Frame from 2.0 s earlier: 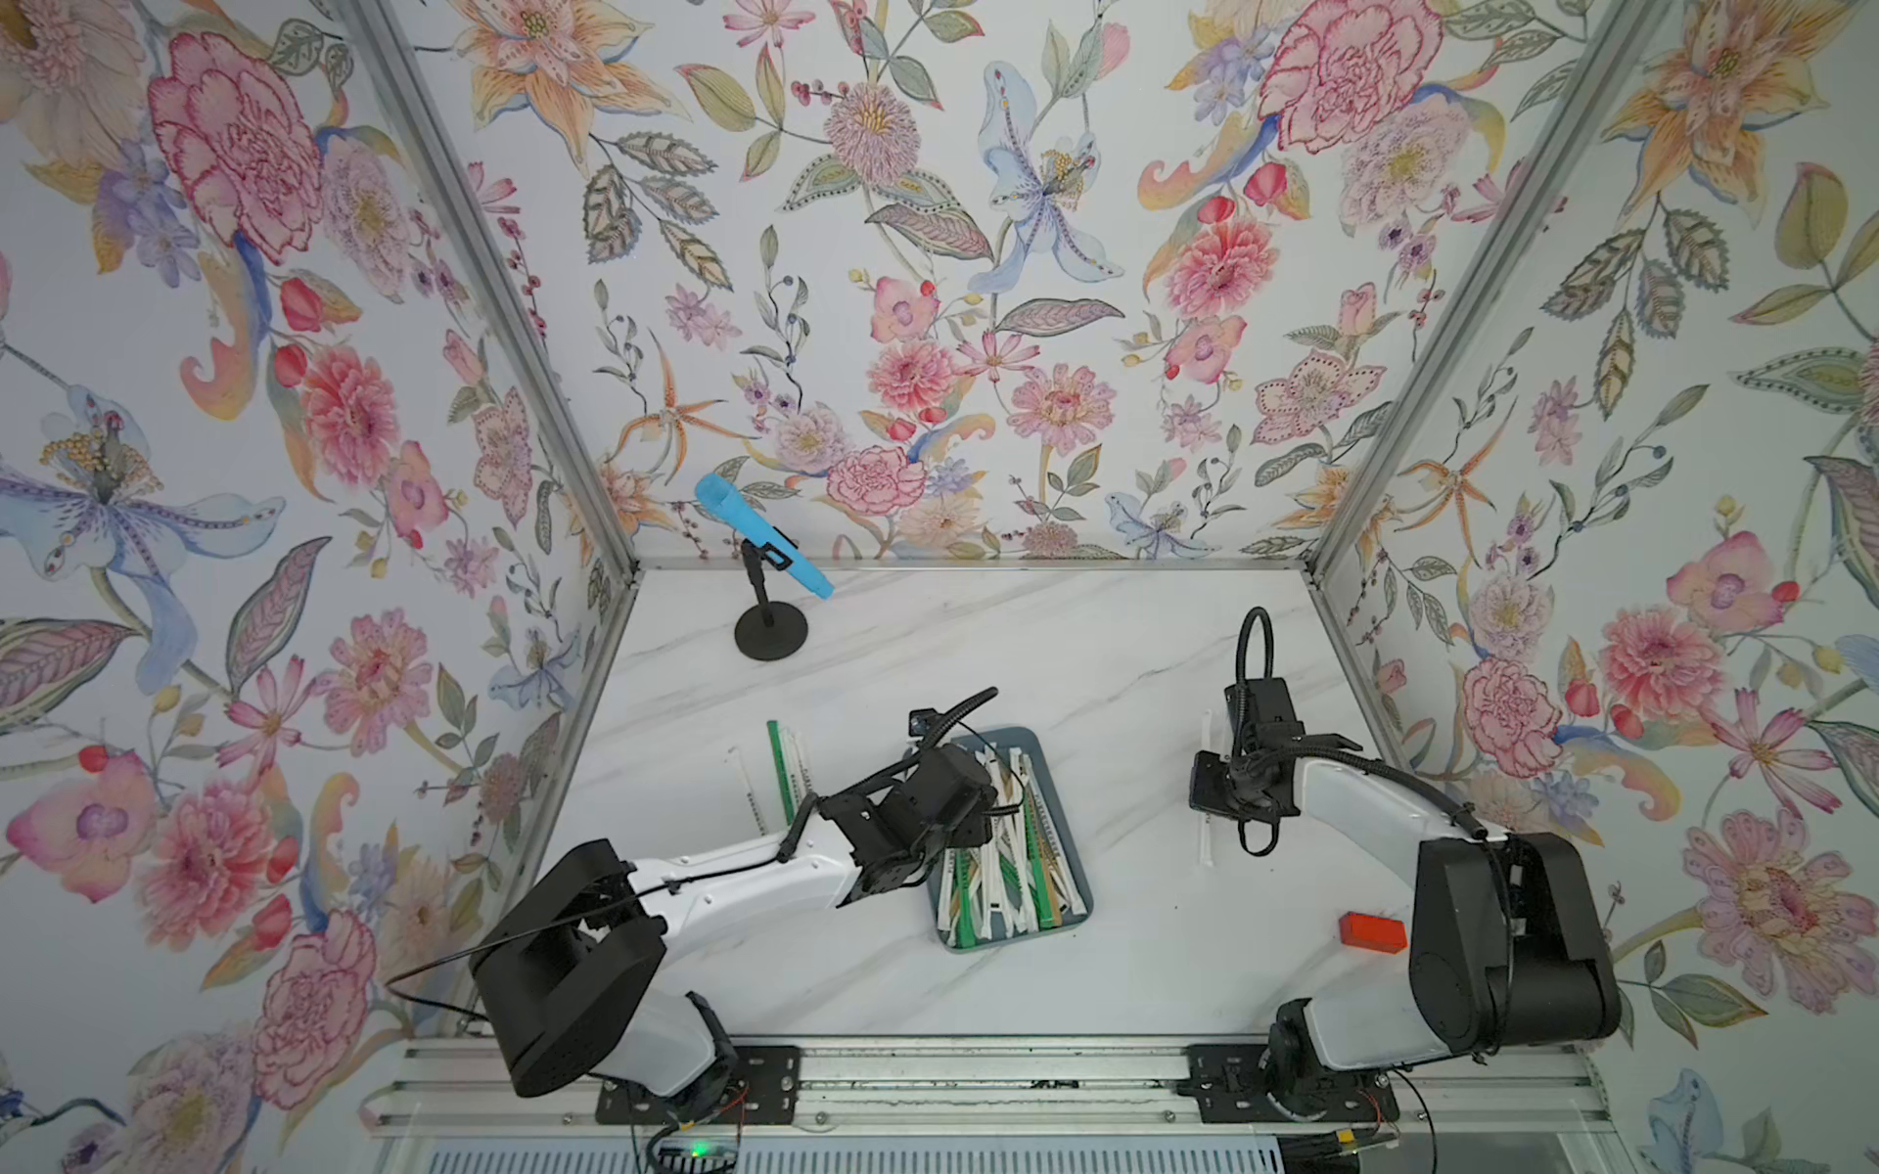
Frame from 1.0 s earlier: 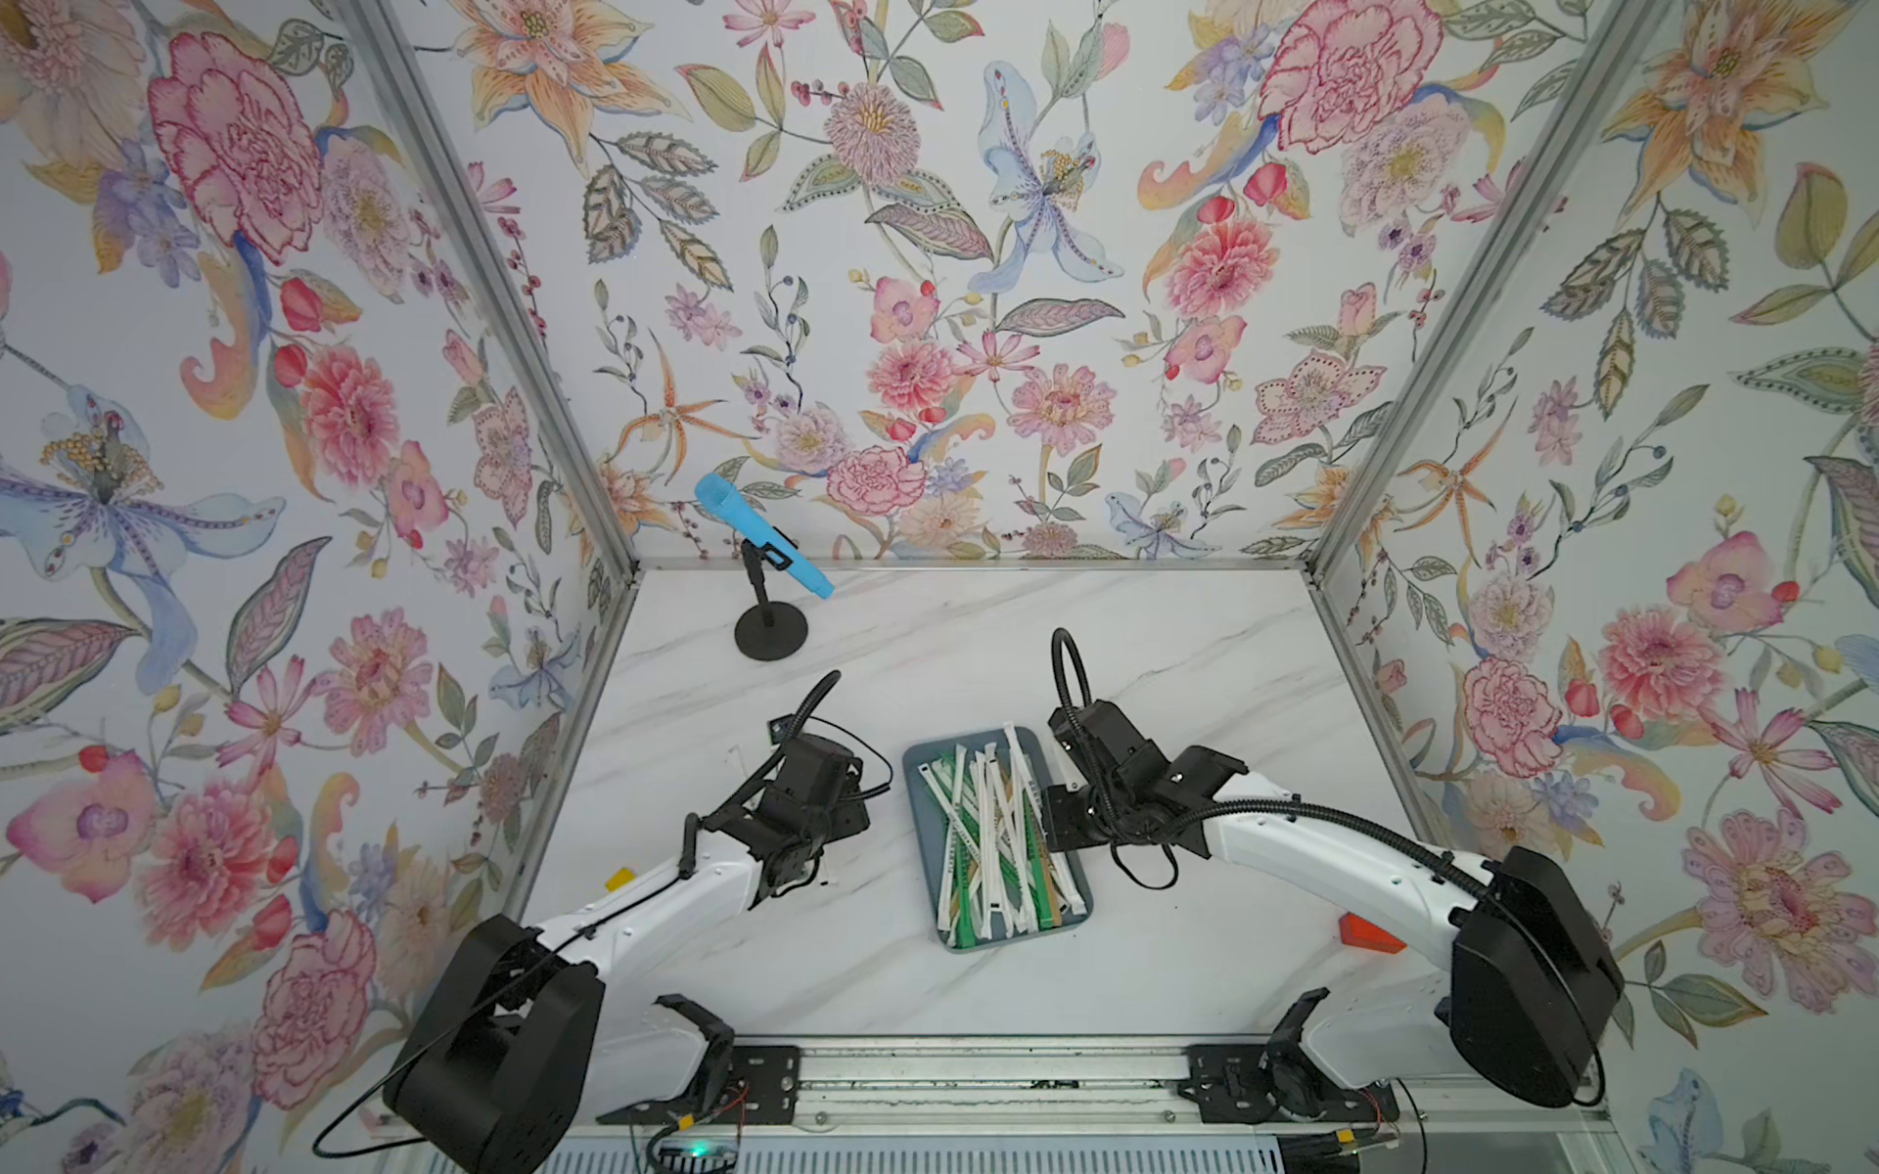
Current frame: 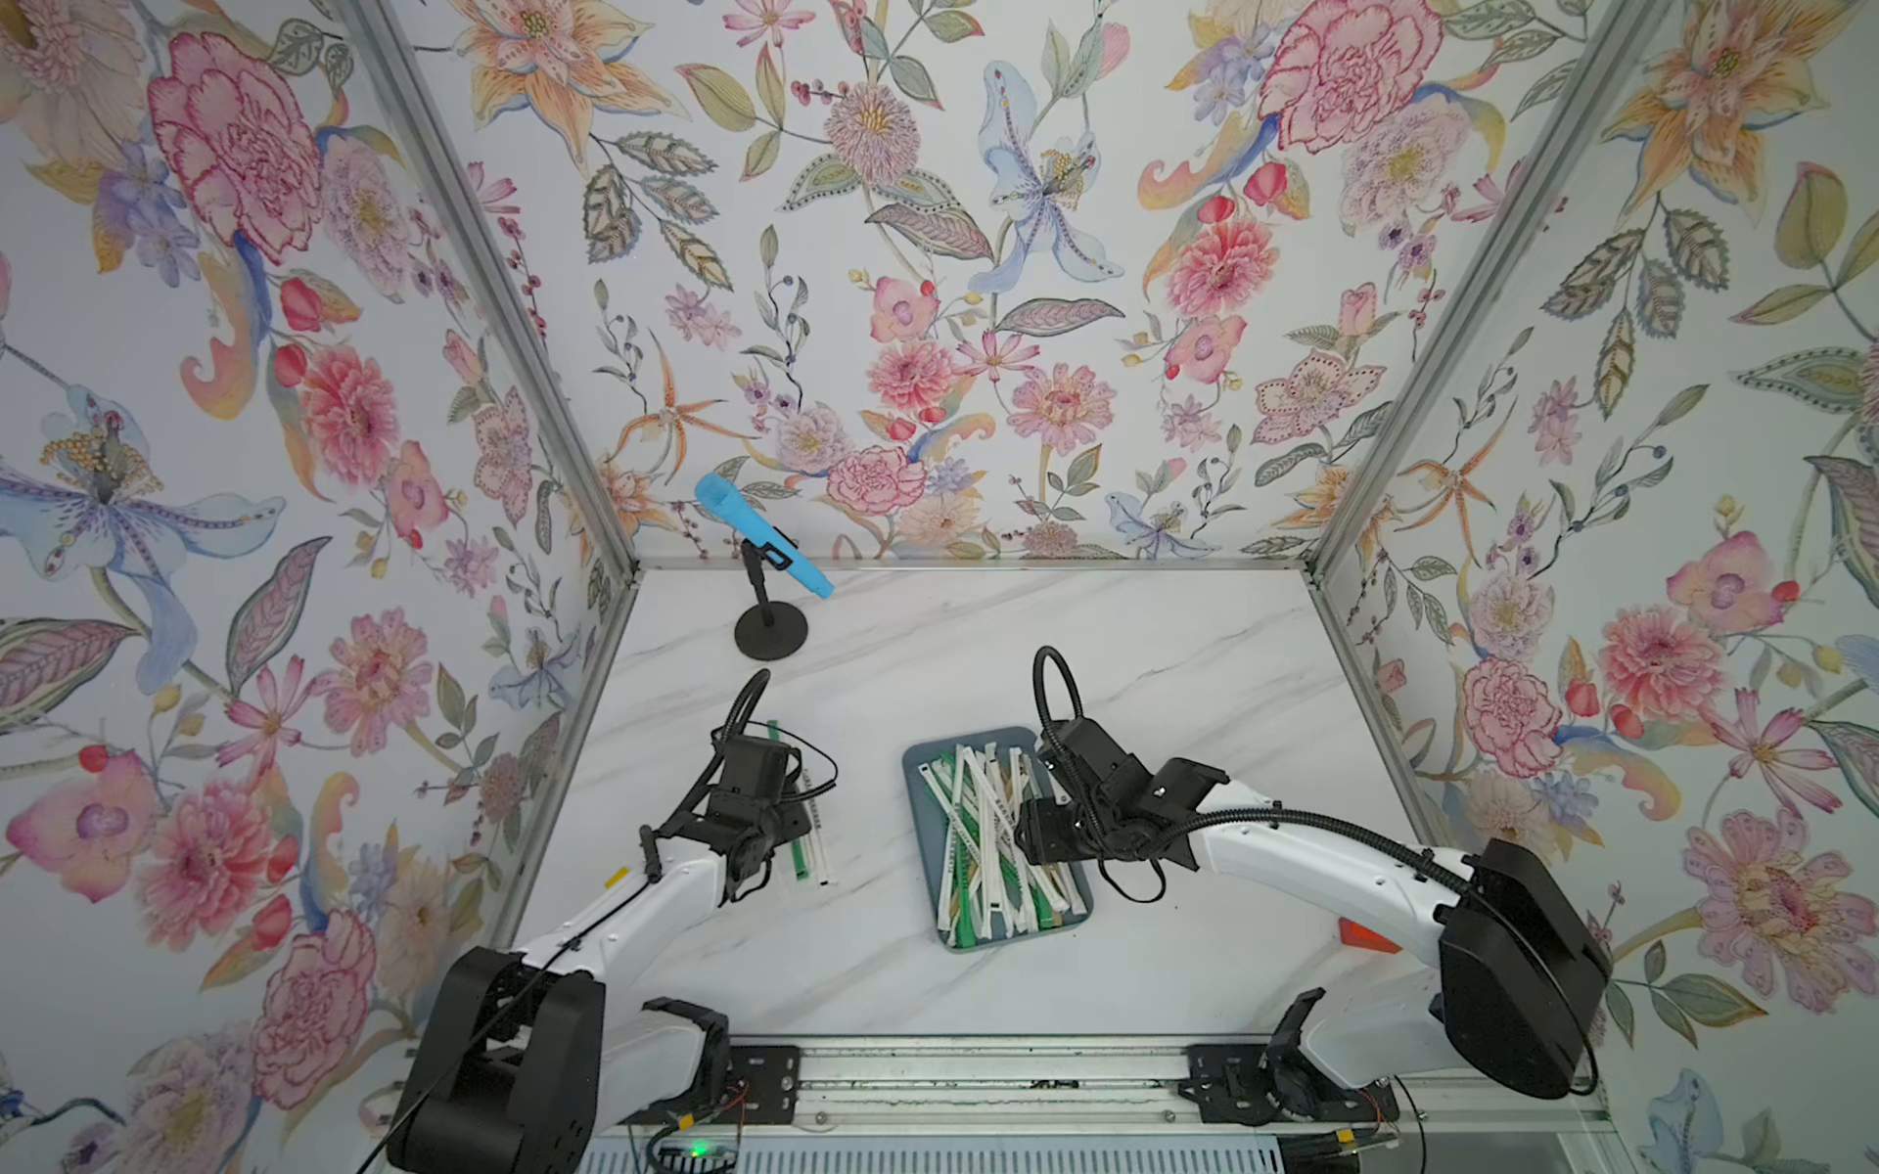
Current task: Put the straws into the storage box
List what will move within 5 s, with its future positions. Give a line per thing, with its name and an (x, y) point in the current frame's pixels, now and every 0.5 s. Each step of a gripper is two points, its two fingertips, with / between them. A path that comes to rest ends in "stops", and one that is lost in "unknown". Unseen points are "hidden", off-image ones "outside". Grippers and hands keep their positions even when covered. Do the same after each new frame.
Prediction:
clear wrapped straw: hidden hidden hidden hidden (936, 813) (965, 827) (975, 834) stops
left gripper: (784, 819)/(755, 816) (774, 826)/(750, 826) (765, 825)/(753, 825) (768, 806)/(759, 806) (908, 818)/(899, 818) (973, 836)/(959, 836) (912, 819)/(892, 818) (826, 816)/(802, 813) (796, 835)/(772, 833) stops
right gripper: (1016, 834)/(1030, 834) (1018, 841)/(1035, 841) (1021, 838)/(1039, 838) (1024, 832)/(1042, 832) (1053, 800)/(1066, 817) (1081, 790)/(1093, 811) (1090, 790)/(1101, 810) stops

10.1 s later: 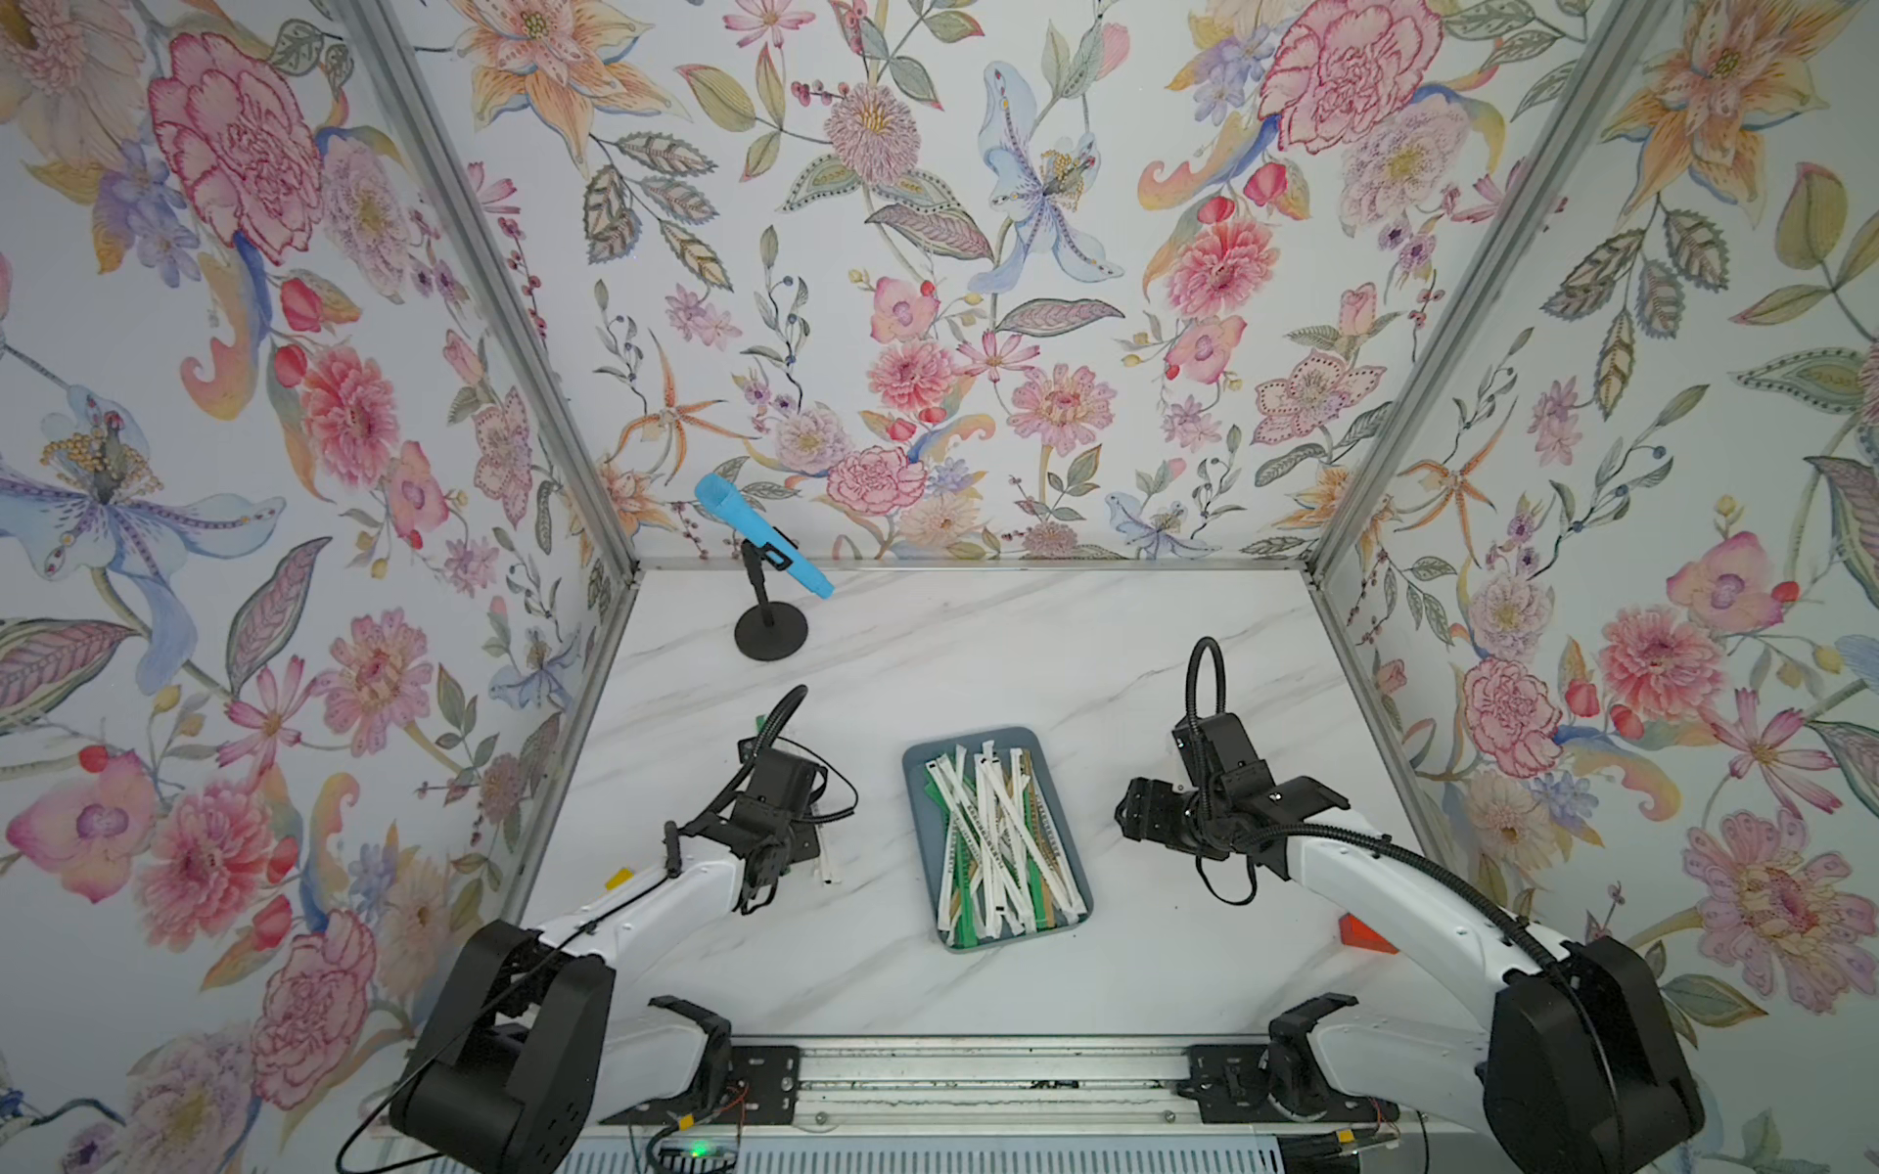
green straw: (772, 795) (957, 769) (990, 795) (995, 812) (1000, 828) stops
left gripper: (787, 831)/(778, 831) (963, 825)/(954, 825) (983, 835)/(971, 834) (974, 827)/(956, 825) (964, 820)/(941, 817) (901, 829)/(877, 826) (829, 841)/(805, 838) (820, 844)/(798, 842) stops

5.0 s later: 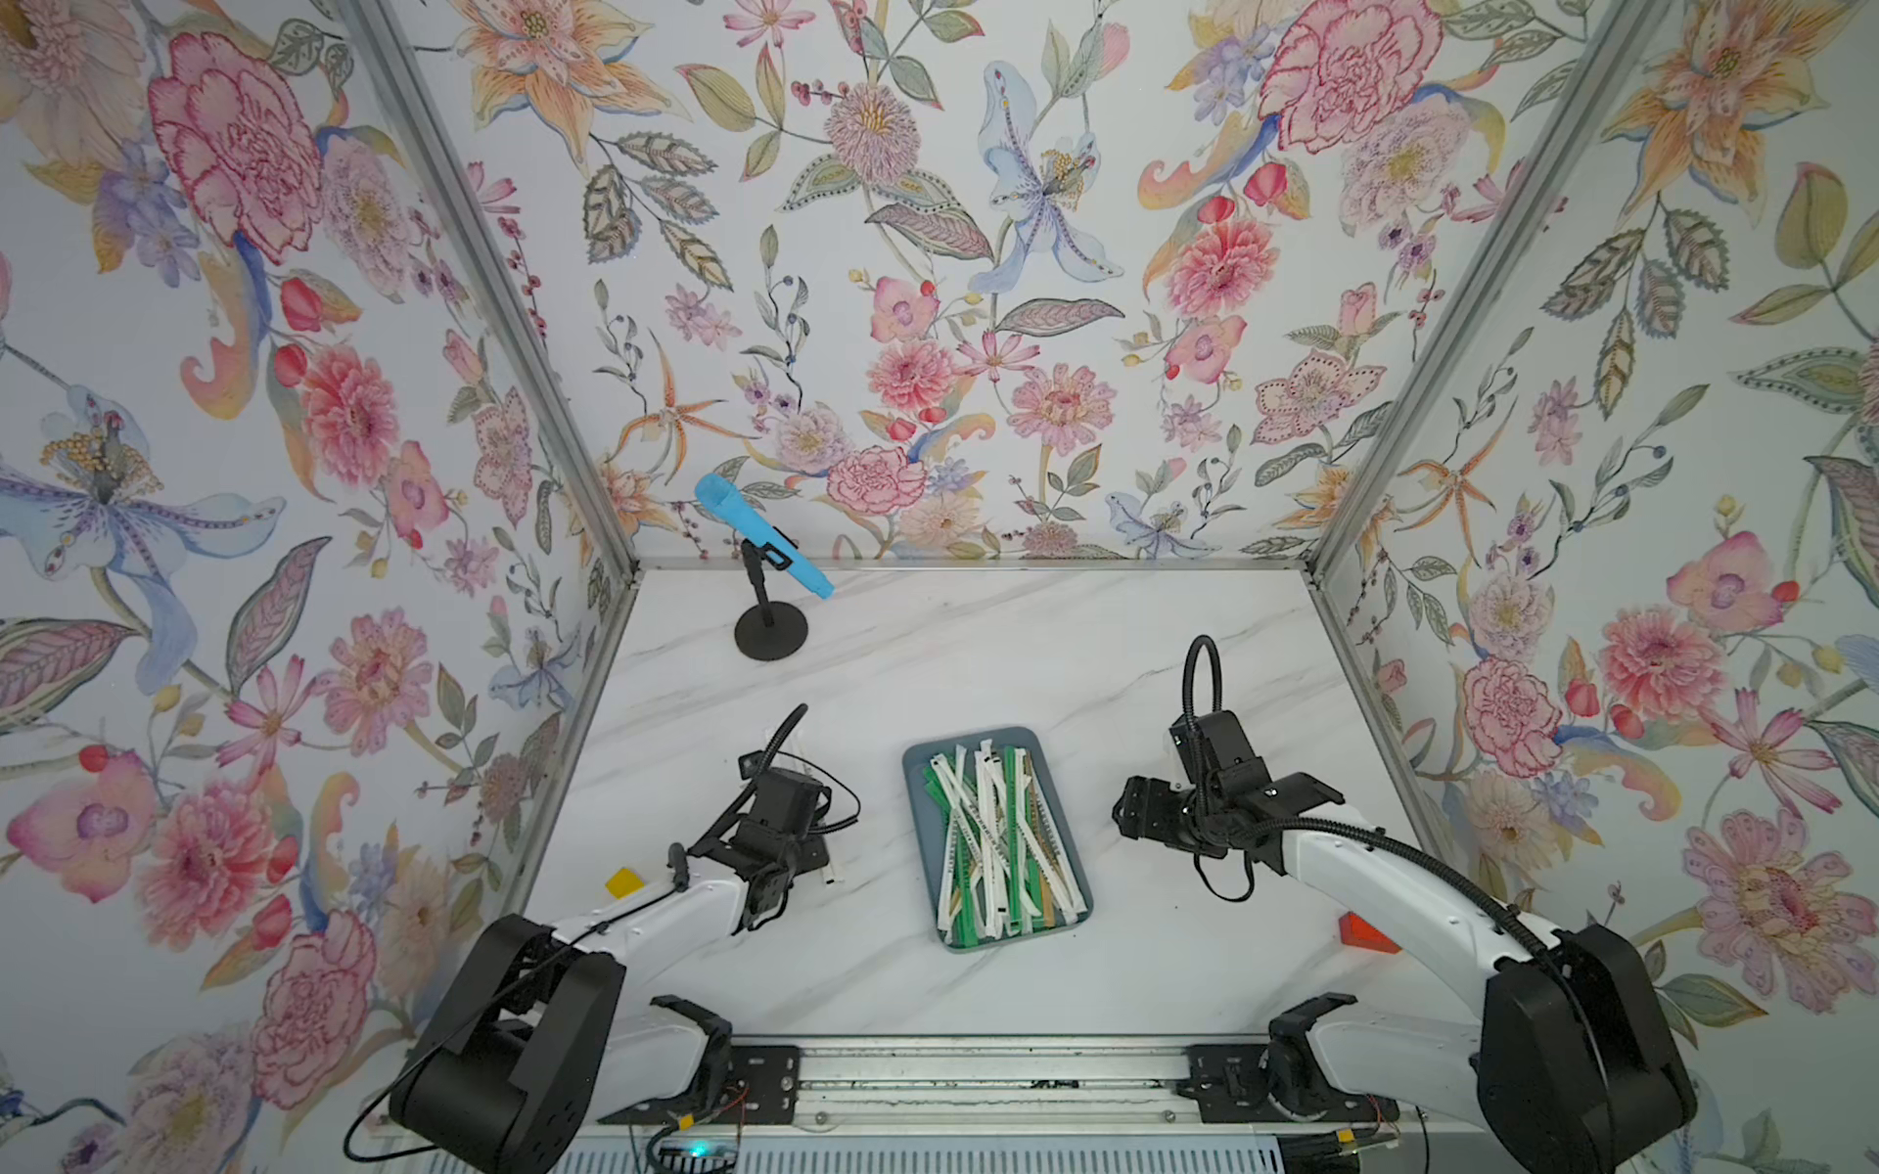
white wrapped straw: (816, 816) (816, 816) (816, 816) (816, 816) hidden hidden hidden hidden hidden (983, 836) (983, 837)
left gripper: (813, 845)/(804, 845) (857, 848)/(849, 848) (974, 870)/(961, 870) (963, 865)/(942, 864) (866, 828)/(843, 825) (860, 837)/(841, 835) (855, 846)/(840, 845) (872, 857)/(860, 857) (925, 872)/(910, 872) (977, 886)/(961, 886) (955, 879)/(936, 878)

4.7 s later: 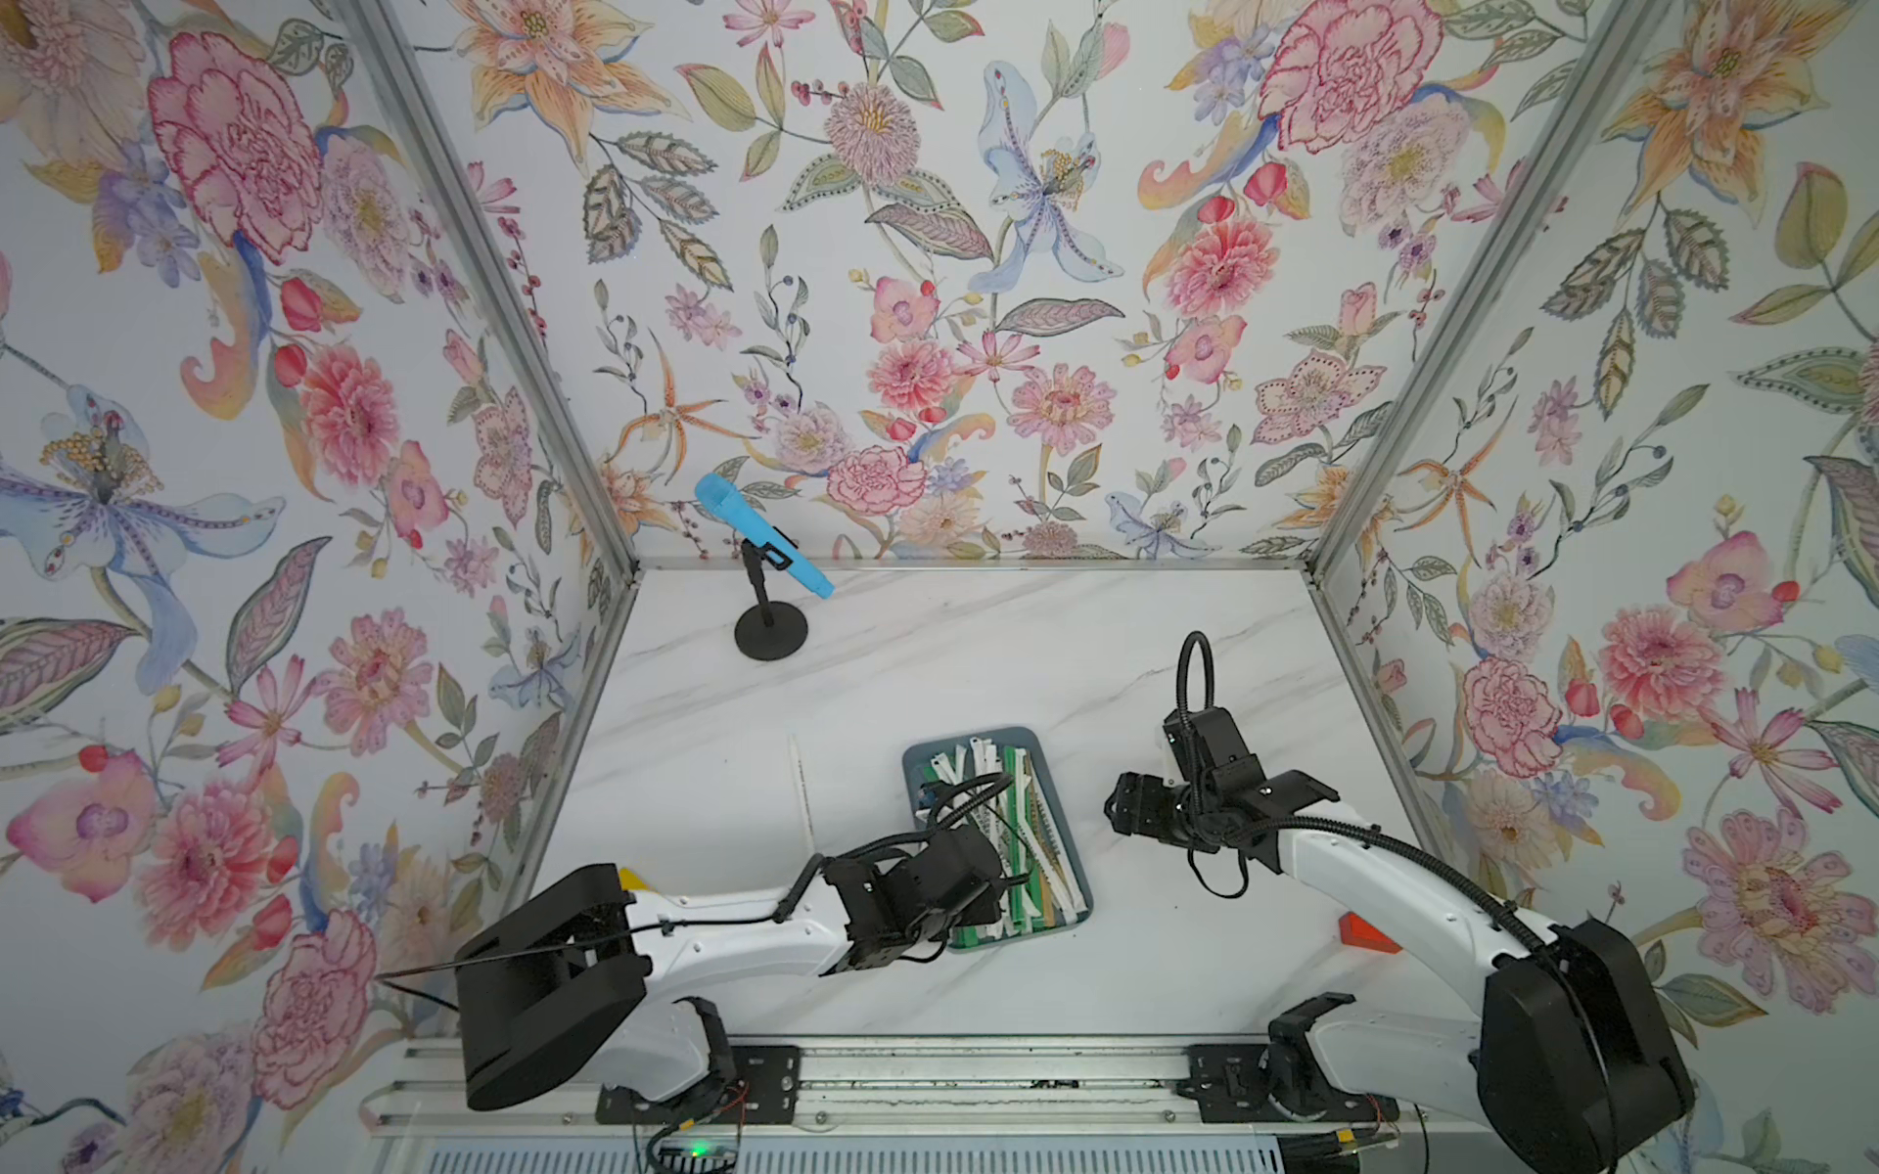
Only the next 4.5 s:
white wrapped straw: (804, 807) hidden hidden hidden hidden hidden (955, 823) (961, 829) stops
left gripper: (998, 892)/(981, 892) (926, 870)/(906, 868) (854, 847)/(831, 844) (833, 849)/(809, 846) (822, 852)/(809, 851) (891, 870)/(882, 870) (953, 876)/(943, 875) (920, 838)/(903, 833) (886, 799)/(862, 792) (797, 775)/(716, 774)
right gripper: (1107, 801)/(1119, 822) (1104, 804)/(1116, 824) (1101, 807)/(1113, 827) (1101, 807)/(1113, 828) (1101, 807)/(1113, 828) (1102, 806)/(1114, 826) (1109, 800)/(1120, 822) (1135, 776)/(1139, 808) (1160, 753)/(1159, 794) (1188, 749)/(1234, 762)

